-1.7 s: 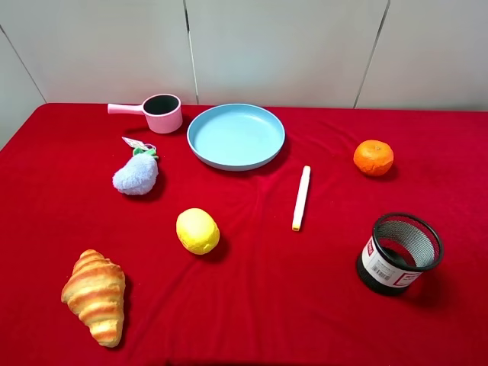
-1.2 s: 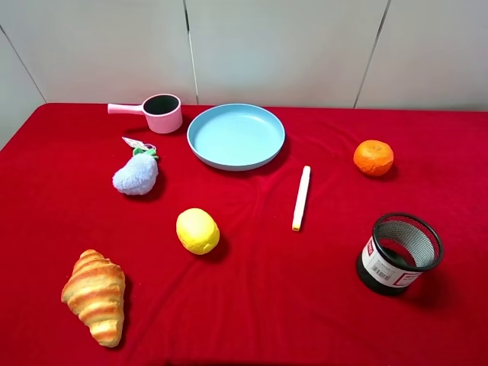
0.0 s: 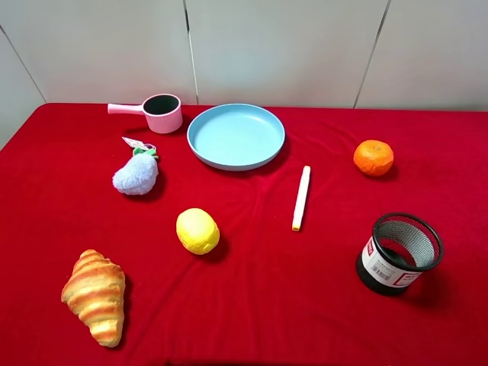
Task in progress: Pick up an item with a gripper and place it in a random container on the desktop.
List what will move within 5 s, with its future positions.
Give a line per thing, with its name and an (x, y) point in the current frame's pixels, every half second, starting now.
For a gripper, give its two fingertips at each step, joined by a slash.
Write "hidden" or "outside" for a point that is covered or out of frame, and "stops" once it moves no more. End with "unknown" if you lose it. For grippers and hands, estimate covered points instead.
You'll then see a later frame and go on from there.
black robot gripper: outside outside outside (447, 68)/(484, 73) (421, 89)/(463, 94) (395, 111)/(442, 116) (372, 131)/(423, 135) (363, 142)/(410, 145) (355, 153)/(400, 156) (352, 160)/(397, 163) (354, 162)/(395, 165)

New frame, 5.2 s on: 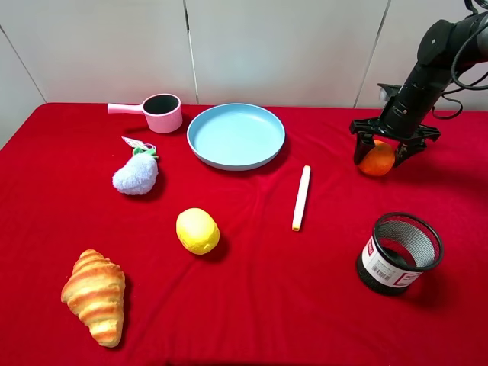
orange tangerine: (375, 158) (377, 160) (389, 148) (404, 135) (418, 119) (426, 111) (439, 124) (451, 156) (450, 187) (437, 210) (424, 226)
black robot gripper: (356, 163)/(394, 166) (358, 165)/(396, 168) (368, 154)/(409, 156) (381, 141)/(425, 144) (391, 126)/(440, 129) (397, 119)/(451, 122) (406, 132)/(466, 137) (416, 162)/(480, 171) (412, 192)/(480, 203) (398, 217)/(467, 225) (387, 235)/(454, 239)

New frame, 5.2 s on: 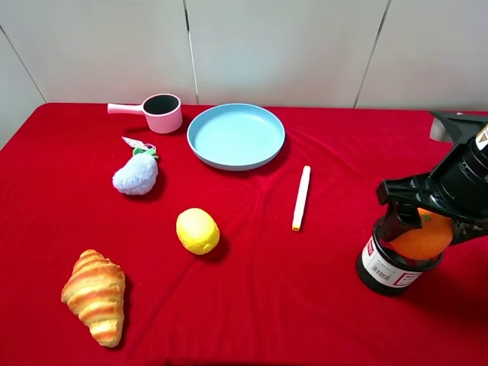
orange tangerine: (420, 231) (420, 231) (400, 254) stops
black robot gripper: (384, 239)/(450, 243) (384, 239)/(450, 243) (378, 239)/(454, 243) (377, 238)/(454, 242) (411, 224)/(474, 232) (435, 215)/(486, 225) outside outside outside outside outside

